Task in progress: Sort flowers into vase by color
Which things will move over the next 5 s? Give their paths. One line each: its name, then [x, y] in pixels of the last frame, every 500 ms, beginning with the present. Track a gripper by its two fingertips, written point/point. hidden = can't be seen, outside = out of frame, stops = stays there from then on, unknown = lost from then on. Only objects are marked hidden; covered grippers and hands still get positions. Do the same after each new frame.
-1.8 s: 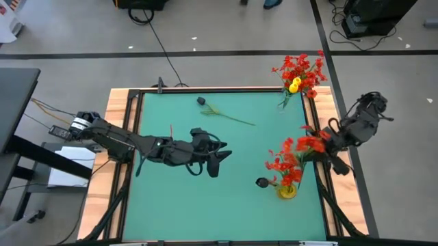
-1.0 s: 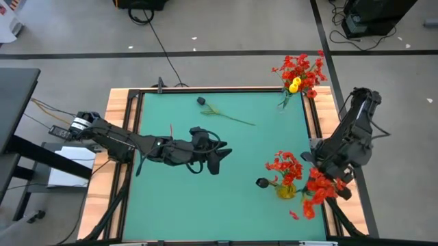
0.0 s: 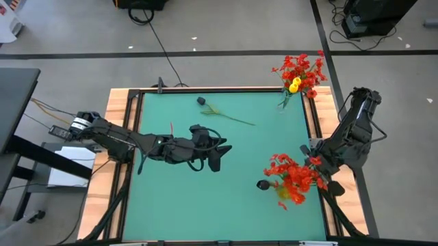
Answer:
red flower bunch: [302, 182] [311, 186] [321, 191] [324, 197] stops
black tulip: [218, 111] [218, 111] [218, 111] [218, 111] [218, 111] [218, 111] [218, 111] [220, 112] [221, 112] [210, 85] [205, 69]
robot's left gripper: [227, 140]/[232, 147] [226, 144]/[231, 151] [226, 150]/[230, 157] [218, 139]/[224, 143] [219, 119]/[226, 122] [203, 112]/[209, 117] [191, 114]/[197, 119] [185, 110]/[190, 116] [184, 108]/[189, 113] [189, 112]/[196, 117] [212, 103]/[217, 110]
robot's right gripper: [299, 186]/[295, 180] [305, 191]/[296, 179] [314, 182]/[306, 167] [300, 143]/[302, 128] [265, 130]/[271, 119] [231, 126]/[236, 118] [221, 119]/[226, 112] [224, 117]/[228, 113] [227, 121]/[227, 120] [212, 96]/[212, 95] [215, 88]/[215, 88]

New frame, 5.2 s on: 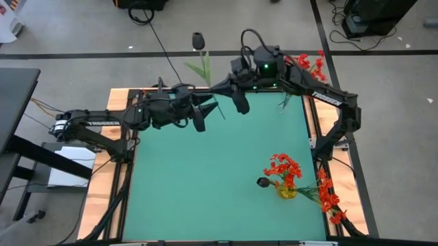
black tulip: [203, 68] [202, 68] [206, 73] [210, 77] [235, 89] [266, 104] [297, 119] [307, 135] [307, 147] [302, 155] [300, 159]
robot's left gripper: [214, 96]/[218, 103] [216, 98]/[218, 102] [217, 104]/[217, 105] [217, 108]/[217, 109] [211, 110]/[215, 115] [210, 112]/[215, 118] [210, 110]/[216, 116] stops
robot's right gripper: [212, 91]/[212, 91] [208, 94]/[208, 94] [209, 97]/[208, 90] [209, 89]/[209, 85] [222, 90]/[222, 90] [265, 95]/[265, 95] [292, 125]/[292, 125] [305, 150]/[305, 150] [304, 159]/[304, 159] [302, 170]/[302, 169] [305, 176]/[298, 172]

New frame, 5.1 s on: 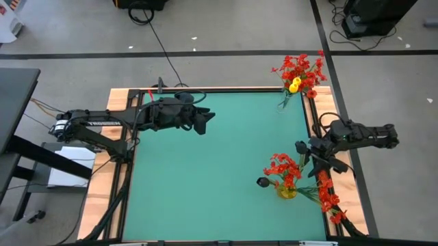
black tulip: [300, 159] [305, 163] [309, 167] [314, 168] stops
robot's left gripper: [210, 110]/[215, 114] [210, 109]/[215, 114] [210, 109]/[215, 114] [209, 105]/[214, 110] [209, 103]/[212, 106] [206, 108]/[206, 108] [194, 127]/[194, 127] [187, 129]/[187, 129] [184, 132]/[184, 132] [180, 137]/[180, 137] [175, 143]/[175, 143]
robot's right gripper: [308, 177]/[298, 171] [317, 170]/[306, 161] [314, 183]/[303, 176] [315, 174]/[304, 165] [291, 126]/[290, 118] [319, 111]/[319, 111] [306, 116]/[306, 116] [288, 124]/[288, 124] [279, 139]/[279, 139] [274, 145]/[274, 145] [274, 142]/[274, 142]

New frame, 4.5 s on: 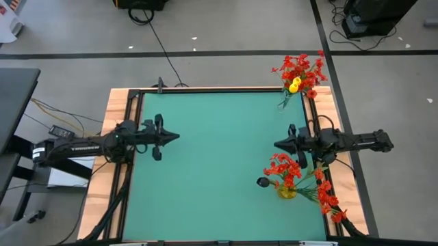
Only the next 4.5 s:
robot's left gripper: [180, 136]/[180, 137] [176, 142]/[176, 142] stops

